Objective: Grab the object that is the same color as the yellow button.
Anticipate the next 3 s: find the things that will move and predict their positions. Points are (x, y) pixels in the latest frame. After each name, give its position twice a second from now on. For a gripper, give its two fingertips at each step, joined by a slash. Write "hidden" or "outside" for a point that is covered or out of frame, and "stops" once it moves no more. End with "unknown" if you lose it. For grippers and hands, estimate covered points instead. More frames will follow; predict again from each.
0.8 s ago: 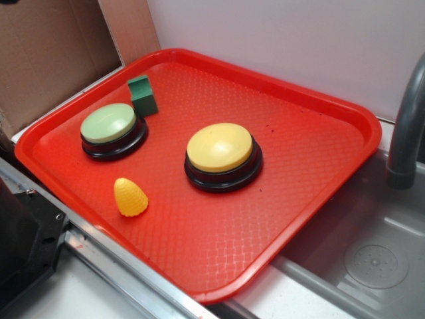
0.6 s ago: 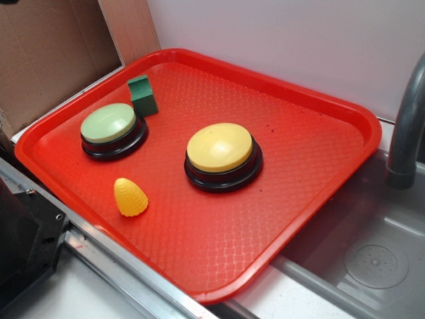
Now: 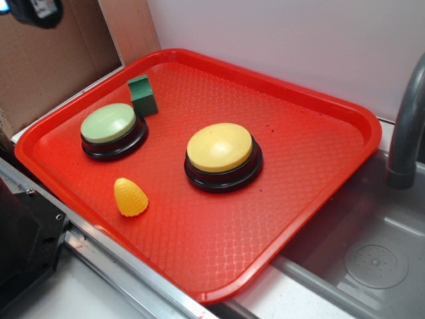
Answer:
yellow toy corn: (130, 198) (130, 198) (130, 198) (130, 198) (131, 198) (122, 184) (113, 139)
robot's right gripper: (19, 13)/(58, 24) (80, 75)/(125, 89) (102, 133)/(148, 145) (102, 172)/(149, 187) (113, 191)/(159, 206) (113, 198)/(147, 209) (109, 140)/(142, 151)

